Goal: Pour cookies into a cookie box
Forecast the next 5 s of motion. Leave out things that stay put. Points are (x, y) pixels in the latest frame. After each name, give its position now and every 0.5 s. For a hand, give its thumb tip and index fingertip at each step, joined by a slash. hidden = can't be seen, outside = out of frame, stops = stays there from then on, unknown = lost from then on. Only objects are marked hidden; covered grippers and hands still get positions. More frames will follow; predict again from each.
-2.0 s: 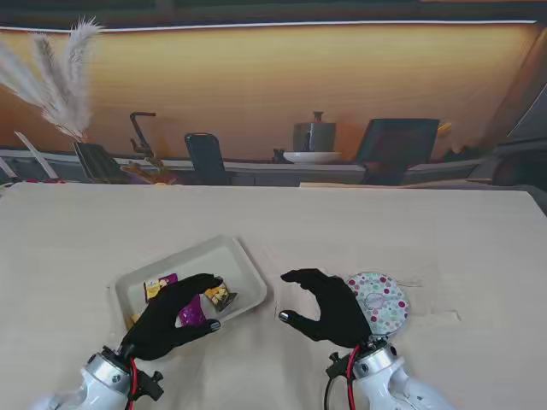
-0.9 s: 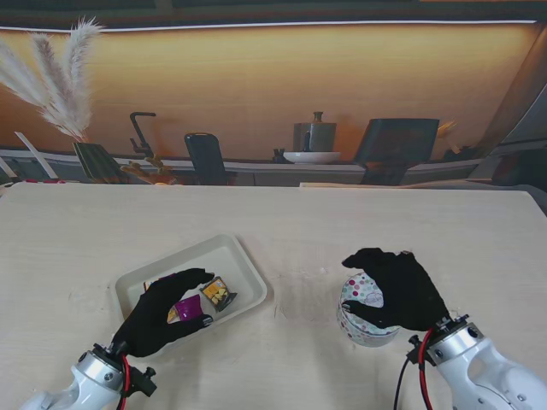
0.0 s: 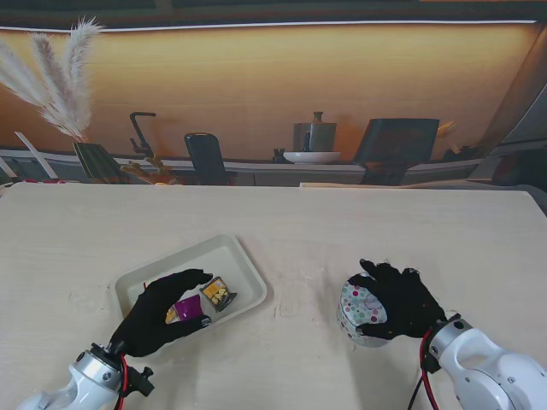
polka-dot box lid: (375, 303) (375, 303) (375, 303) (375, 303) (375, 303) (376, 303) (378, 303) (380, 301) (386, 300) (408, 301) (446, 305)
right black-gloved robot hand: (356, 330)/(349, 280) (352, 332)/(344, 281) (351, 334)/(341, 282) (354, 336)/(339, 282) (354, 335)/(340, 281) (355, 334)/(342, 281) (359, 337)/(345, 286) (360, 334)/(349, 283) (365, 328)/(359, 278) (383, 327)/(382, 275) (418, 330)/(425, 280)

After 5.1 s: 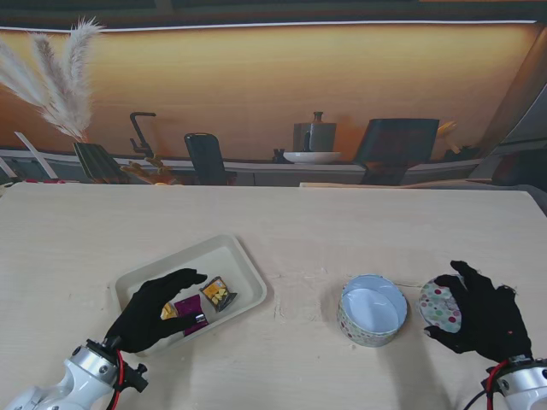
polka-dot box lid: (455, 306) (458, 317) (450, 317) (446, 314) stops
left black-gloved robot hand: (204, 317)/(206, 277) (204, 317)/(206, 277) (203, 316)/(205, 277) (203, 316)/(205, 278) (203, 316)/(205, 278) (202, 316)/(204, 277) (200, 314)/(202, 277) (194, 313)/(195, 275) (184, 313)/(185, 275) stops
right black-gloved robot hand: (426, 331)/(435, 281) (428, 335)/(441, 295) (420, 330)/(436, 299) (416, 328)/(434, 302) (416, 325)/(435, 304) (422, 311)/(436, 302) (419, 305)/(429, 290) (379, 300)/(387, 280) (328, 304)/(333, 280) (305, 303)/(309, 278) (299, 303)/(303, 278)

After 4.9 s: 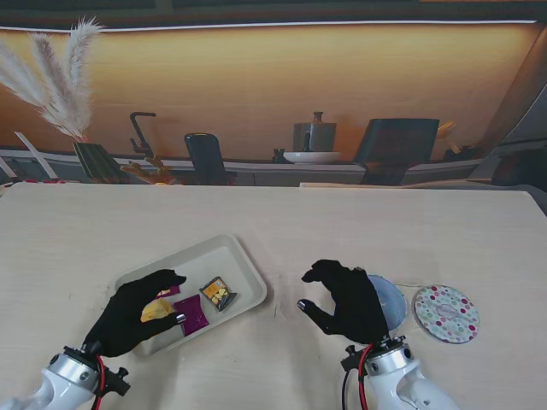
left black-gloved robot hand: (185, 318)/(185, 278) (168, 295)/(167, 260) (146, 278)/(140, 249) (133, 284)/(126, 256) (128, 285)/(120, 261) (133, 289)/(124, 267) (138, 289)/(128, 268) (140, 287)/(130, 267) (137, 285)/(130, 266) (131, 285)/(128, 265) (127, 285)/(125, 265)
right black-gloved robot hand: (299, 303)/(303, 278) (301, 302)/(305, 278) (303, 302)/(308, 277) (303, 302)/(307, 277) (305, 302)/(308, 277) (308, 301)/(311, 276) stops

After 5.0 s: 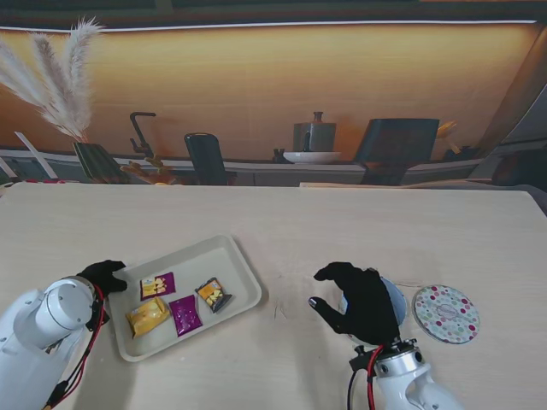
beige rectangular tray: (183, 296) (185, 296) (192, 299) (198, 303) (202, 309) (204, 310) (207, 301) (209, 288) (214, 279) (228, 264) (253, 252)
black and yellow cookie packet: (214, 295) (215, 295) (222, 297) (227, 302) (231, 308) (235, 312) (241, 305) (248, 293) (258, 285) (274, 272) (299, 263)
purple cookie packet: (185, 315) (187, 316) (194, 319) (199, 324) (203, 330) (205, 332) (209, 322) (218, 307) (231, 295) (245, 281) (269, 272)
purple and yellow cookie packet: (157, 286) (157, 283) (164, 286) (170, 290) (173, 299) (175, 299) (185, 293) (206, 289) (217, 277) (231, 262) (255, 252)
yellow cookie packet: (148, 317) (149, 316) (156, 321) (161, 328) (165, 339) (169, 346) (179, 339) (189, 326) (201, 314) (215, 301) (239, 290)
left black-gloved robot hand: (127, 285)/(125, 265) (127, 279)/(121, 261) (131, 283)/(126, 266) (135, 284)/(129, 268) (136, 292)/(131, 277) (140, 294)/(131, 274) (141, 283)/(130, 264) (143, 270)/(132, 251) (148, 257)/(138, 237) (161, 241)/(151, 219) (185, 227)/(176, 205)
right black-gloved robot hand: (310, 300)/(315, 277) (312, 298)/(316, 278) (315, 296)/(317, 277) (316, 295)/(318, 278) (317, 295)/(319, 278) (316, 295)/(318, 278) (318, 295)/(320, 278) (323, 294)/(325, 277) (333, 294)/(335, 276) (346, 296)/(350, 277) (354, 298)/(357, 279)

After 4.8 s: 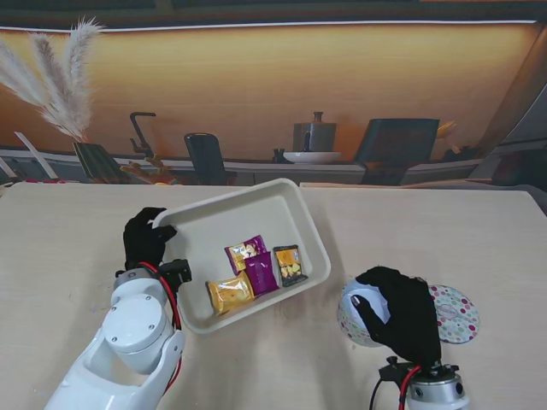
beige rectangular tray: (244, 255) (269, 248) (291, 249) (308, 249) (319, 248) (321, 249) (323, 247) (326, 244) (328, 244) stops
black and yellow cookie packet: (290, 265) (314, 261) (332, 265) (350, 267) (362, 268) (363, 273) (362, 274) (363, 272) (364, 276) (370, 279) (381, 296)
purple cookie packet: (261, 274) (284, 268) (304, 271) (322, 270) (339, 268) (344, 271) (344, 271) (345, 269) (346, 271) (350, 266) (363, 296)
purple and yellow cookie packet: (246, 255) (270, 248) (291, 250) (312, 249) (329, 248) (334, 250) (335, 249) (338, 247) (339, 249) (341, 251) (359, 260)
yellow cookie packet: (230, 293) (253, 286) (273, 286) (291, 283) (309, 279) (313, 278) (311, 277) (312, 274) (313, 275) (318, 270) (341, 271)
left black-gloved robot hand: (175, 231)/(166, 209) (201, 220)/(191, 198) (224, 218)/(217, 196) (246, 211)/(241, 189) (259, 205)/(256, 184) (264, 204)/(263, 182) (268, 200)/(268, 178) (272, 195)/(273, 174) (276, 195)/(277, 175) (279, 192)/(280, 172) (280, 192)/(281, 172)
right black-gloved robot hand: (353, 298)/(356, 278) (356, 299)/(359, 279) (364, 301)/(368, 281) (370, 302)/(373, 280) (372, 302)/(375, 281) (372, 302)/(375, 281) (373, 301)/(376, 281) (374, 301)/(377, 280) (376, 301)/(379, 280) stops

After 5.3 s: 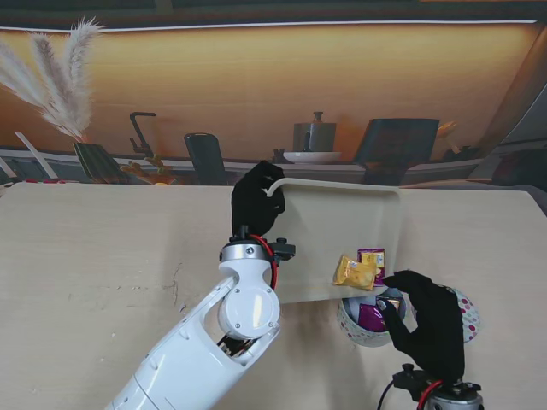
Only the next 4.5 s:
beige rectangular tray: (332, 242) (332, 240) (335, 241) (337, 242) (338, 243) (334, 241) (306, 229) (260, 238) (240, 252) (237, 263)
purple cookie packet: (372, 318) (368, 316) (361, 313) stops
purple and yellow cookie packet: (371, 266) (370, 266) (373, 267) (376, 271) (382, 284) (379, 302) stops
yellow cookie packet: (356, 272) (355, 271) (360, 271) (363, 274) (367, 283) (372, 310) (372, 315) stops
left black-gloved robot hand: (281, 194)/(282, 173) (282, 192)/(284, 172) (285, 195)/(287, 174) (286, 195)/(289, 174) (288, 196)/(292, 174) (282, 194)/(286, 172) (250, 181)/(252, 160) (207, 192)/(209, 171) (188, 210)/(188, 190) (182, 229)/(178, 208)
right black-gloved robot hand: (379, 302)/(383, 281) (379, 301)/(382, 281) (379, 301)/(382, 280) (379, 300)/(381, 280) (379, 300)/(382, 278) (379, 299)/(382, 278) (377, 299)/(379, 278) (369, 297)/(371, 277) (364, 295)/(366, 275) (361, 293)/(364, 274)

